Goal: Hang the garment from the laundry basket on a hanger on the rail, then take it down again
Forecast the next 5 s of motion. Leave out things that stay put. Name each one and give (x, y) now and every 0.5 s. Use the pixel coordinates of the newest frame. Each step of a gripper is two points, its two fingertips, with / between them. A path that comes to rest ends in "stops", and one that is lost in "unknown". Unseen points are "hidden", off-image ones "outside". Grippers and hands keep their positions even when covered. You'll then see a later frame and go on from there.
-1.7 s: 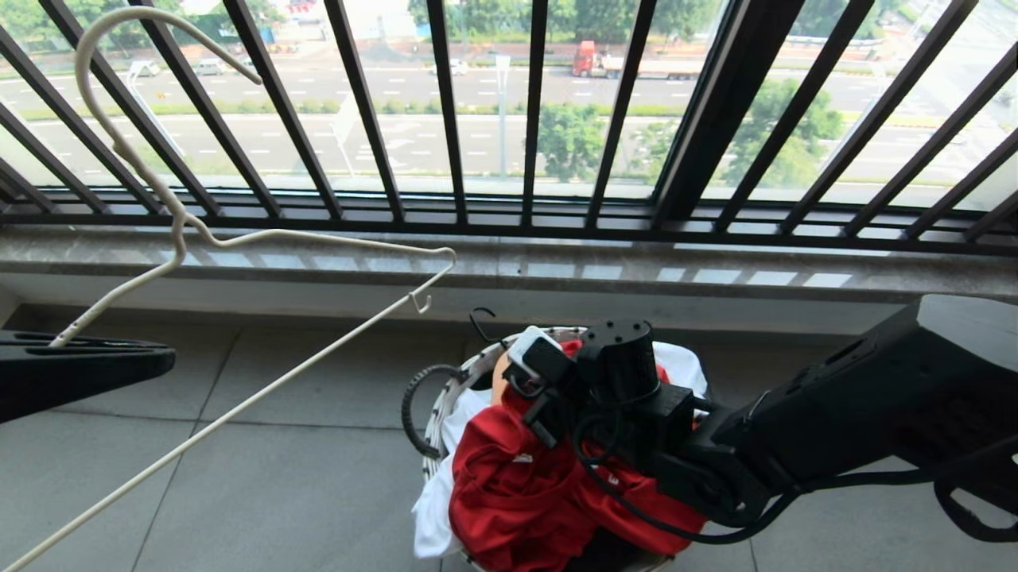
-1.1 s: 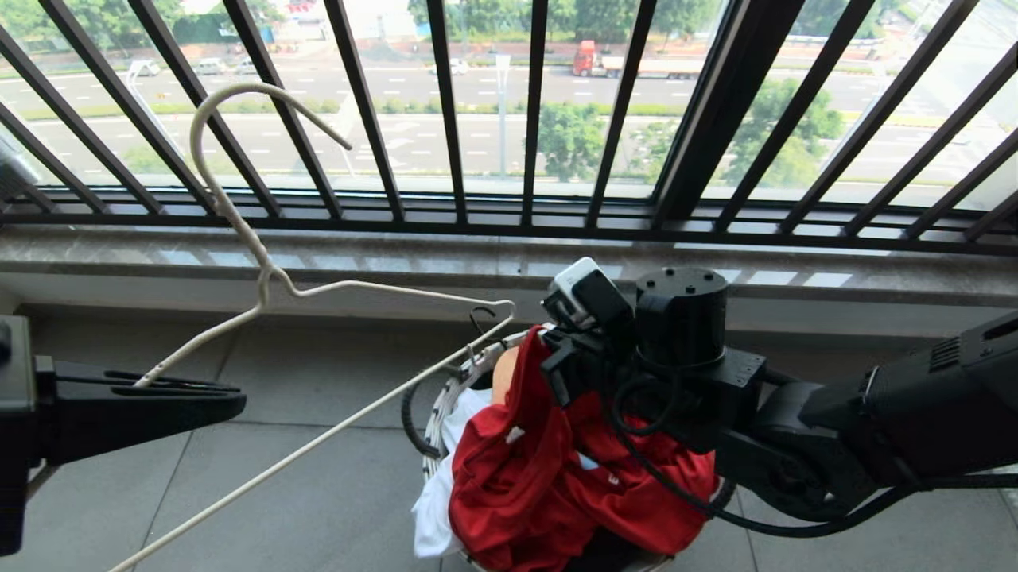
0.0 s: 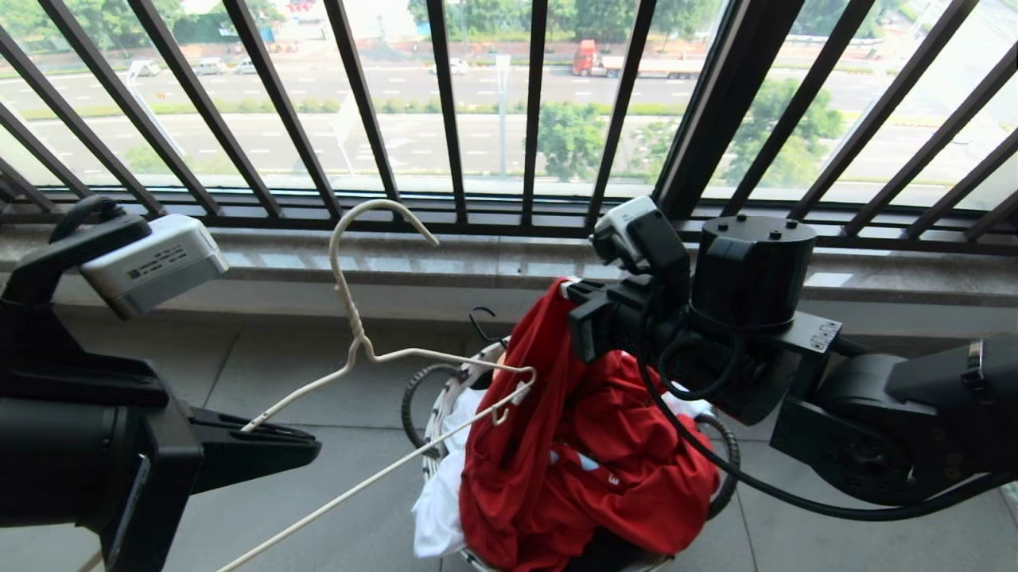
cream wire hanger: (339, 405) (315, 372) (309, 353) (307, 338) (306, 323) (301, 321) (296, 321) (305, 332) (319, 347) (333, 361) (356, 373)
robot's left gripper: (312, 444)/(316, 449) (278, 420)/(282, 426) (284, 408)/(288, 413) (294, 392)/(299, 397) (283, 373)/(287, 378) (276, 372)/(280, 377) (272, 376)/(276, 381) (272, 380)/(276, 385) (271, 382)/(275, 387) (306, 402)/(310, 407) (340, 419)/(345, 424)
robot's right gripper: (563, 286)/(564, 285) (578, 246)/(579, 245) (587, 233)/(589, 233) (589, 233)/(590, 232) (584, 237)/(586, 237) (582, 244)/(584, 243) (579, 251)/(581, 250) stops

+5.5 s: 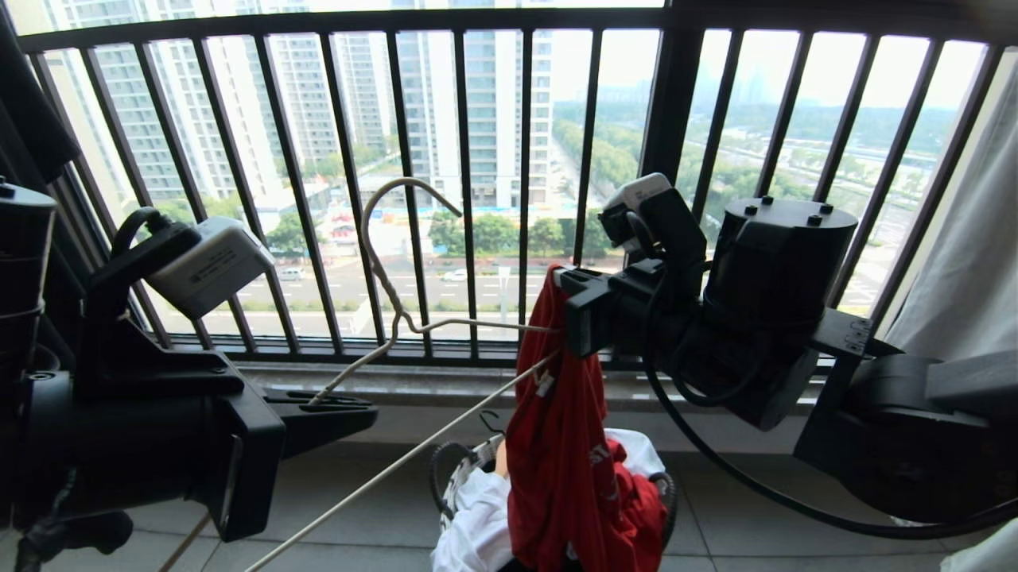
cream wire hanger: (382, 384) (370, 381) (358, 377) (363, 380) (378, 388) (388, 391) (387, 382) (374, 377) stops
robot's left gripper: (368, 404)/(373, 408) (363, 386)/(369, 389) (339, 373)/(345, 377) (350, 382)/(355, 386) (358, 399)/(364, 404) (370, 405)/(375, 410) (370, 385)/(376, 389) (362, 381)/(368, 385) stops
robot's right gripper: (559, 272)/(560, 271) (561, 277)/(563, 277) (583, 263)/(584, 262) (577, 268)/(578, 267) (576, 267)/(577, 266) (571, 270)/(573, 269) (573, 266)/(574, 265) (579, 261)/(581, 260) (586, 255)/(588, 254) (591, 255)/(592, 254) (581, 265)/(583, 265)

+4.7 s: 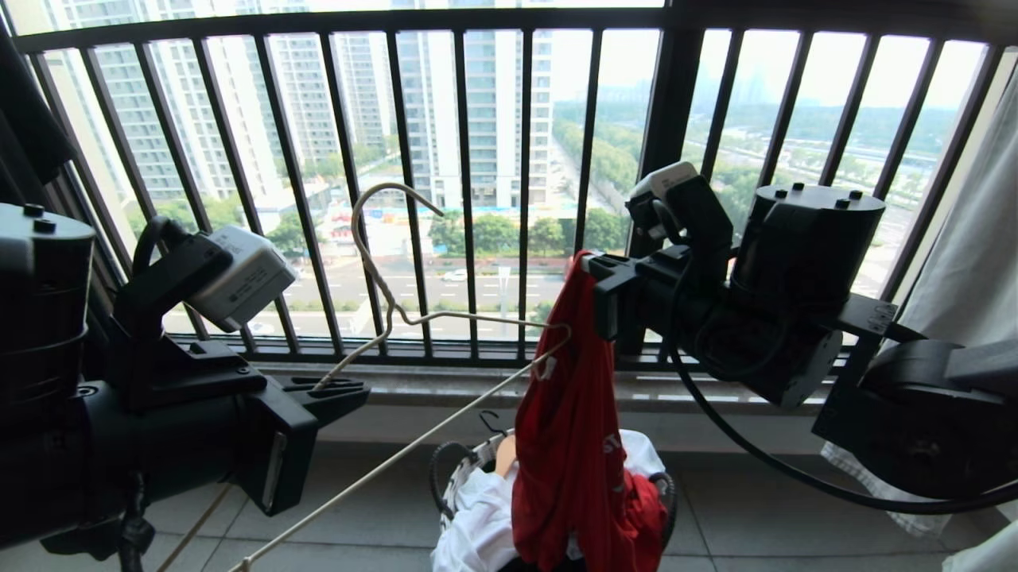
cream wire hanger: (372, 380) (366, 378) (356, 368) (367, 377) (393, 395) (407, 400) (417, 404) (428, 391) (436, 371) (440, 363) (443, 360)
red printed T-shirt: (577, 445) (574, 448) (573, 452) (572, 457) (568, 462) (562, 464) (557, 466) (544, 455) (532, 442) (527, 438) (525, 436)
robot's left gripper: (360, 383)/(366, 387) (356, 376)/(362, 380) (346, 368)/(352, 371) (353, 378)/(359, 382) (370, 392)/(376, 396) (385, 386)/(390, 390) (394, 389)/(400, 393) (419, 365)/(425, 367) (429, 342)/(435, 344) (435, 345)/(440, 347) (440, 336)/(446, 337)
robot's right gripper: (589, 258)/(590, 257) (580, 268)/(582, 267) (575, 276)/(577, 276) (566, 286)/(567, 285) (556, 294)/(557, 293) (536, 309)/(538, 308) (515, 322)/(517, 321) (498, 306)/(500, 305) (477, 310)/(479, 309) stops

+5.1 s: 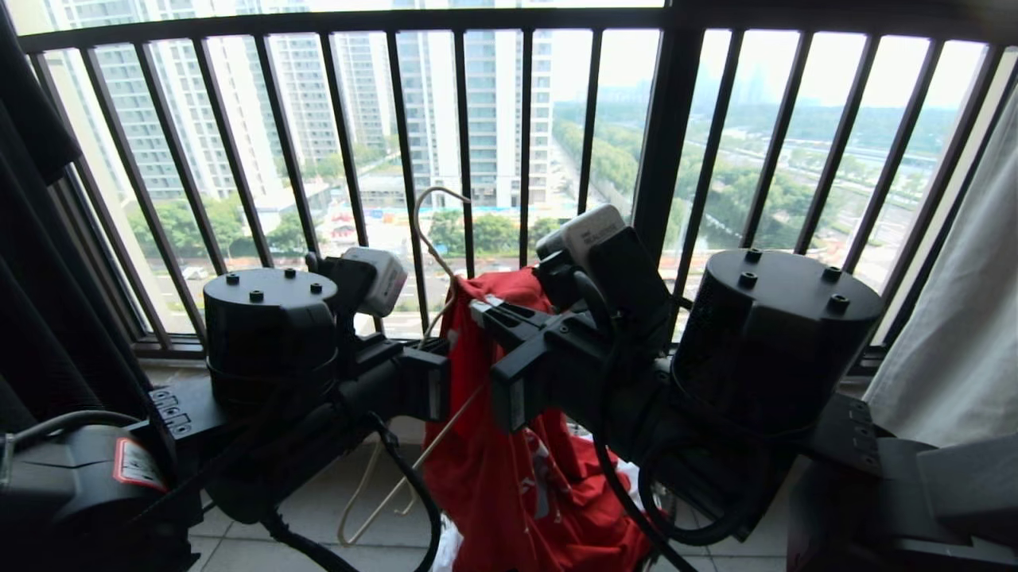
cream wire hanger: (444, 359) (455, 355) (467, 359) (478, 363) (487, 350) (485, 342) (476, 323) (453, 321) (429, 330) (403, 356) (392, 380)
red printed T-shirt: (525, 435) (533, 434) (541, 435) (548, 436) (544, 423) (546, 419) (541, 410) (524, 404) (511, 406) (503, 418) (499, 431)
robot's left gripper: (440, 337)/(446, 338) (465, 333)/(470, 334) (478, 351)/(483, 353) (482, 344)/(487, 346) (484, 332)/(490, 334) (481, 322)/(486, 324) (466, 301)/(472, 302) (436, 293)/(441, 294) (419, 320)/(422, 322) (396, 346)/(398, 348) (391, 380)/(393, 383)
robot's right gripper: (479, 306)/(481, 304) (490, 283)/(492, 282) (493, 277)/(495, 276) (483, 289)/(484, 288) (470, 305)/(472, 304) (457, 315)/(487, 296) (459, 298)/(529, 261) (538, 244)/(556, 236) (554, 233)/(555, 232) (554, 240)/(556, 239) (521, 280)/(562, 243)

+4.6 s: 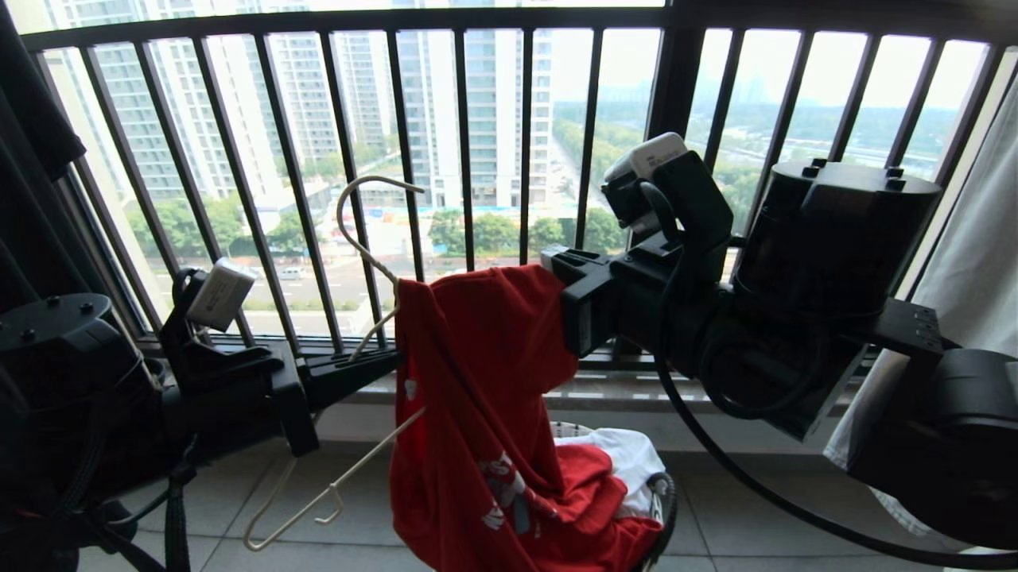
cream wire hanger: (398, 361) (390, 384) (387, 402) (383, 407) (377, 389) (382, 392) (386, 395) (396, 389) (430, 347) (472, 292) (485, 234)
red printed T-shirt: (501, 421) (499, 433) (498, 442) (498, 444) (491, 434) (501, 436) (511, 438) (521, 438) (535, 428) (559, 400) (559, 371)
robot's left gripper: (394, 352)/(396, 354) (387, 386)/(388, 389) (377, 401)/(377, 404) (370, 411)/(369, 415) (359, 396)/(358, 401) (357, 383)/(356, 387) (360, 377)/(360, 381) (360, 366)/(356, 392) (274, 279)/(270, 314) (177, 205)/(173, 214) (237, 244)/(237, 244)
robot's right gripper: (548, 254)/(552, 251) (527, 285)/(569, 239) (538, 355)/(566, 273) (504, 394)/(525, 298) (479, 408)/(499, 309) (470, 386)/(484, 330) (476, 360)/(478, 352) (479, 352)/(481, 344) (495, 347)/(497, 341) (527, 308)/(529, 302) (546, 242)/(548, 238)

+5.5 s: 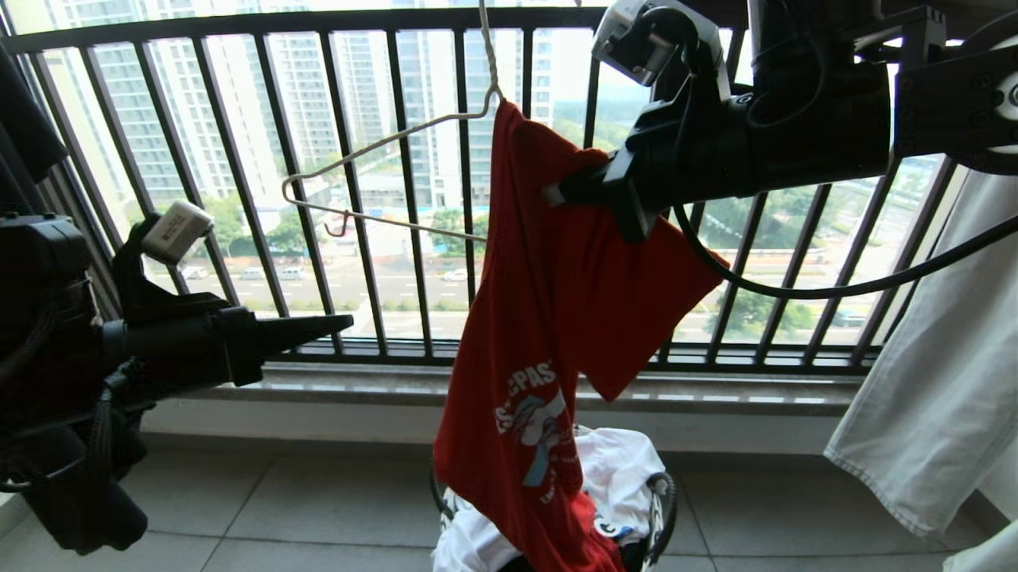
cream wire hanger: (495, 159) (485, 143) (451, 133) (419, 142) (413, 145) (426, 137) (440, 125) (450, 121) (458, 125) (488, 156) (514, 183)
red printed T-shirt: (553, 335) (537, 325) (517, 317) (497, 321) (494, 322) (502, 318) (511, 309) (515, 307) (512, 313) (507, 331) (503, 346)
robot's left gripper: (347, 319)/(348, 319) (386, 319)/(404, 313) (393, 327)/(423, 309) (395, 319)/(430, 299) (394, 318)/(437, 303) (367, 308)/(417, 295) (352, 298)/(402, 282) (349, 296)/(390, 282) (365, 287)/(366, 287) (342, 271)/(344, 270) (317, 260)/(319, 259)
robot's right gripper: (551, 187)/(554, 183) (544, 177)/(547, 173) (514, 162)/(518, 158) (483, 185)/(487, 181) (481, 183)/(485, 179) (497, 171)/(501, 168) (507, 165)/(510, 162) (514, 161)/(518, 157) (520, 160)/(524, 157) (548, 200)/(552, 197) (559, 225)/(562, 221)

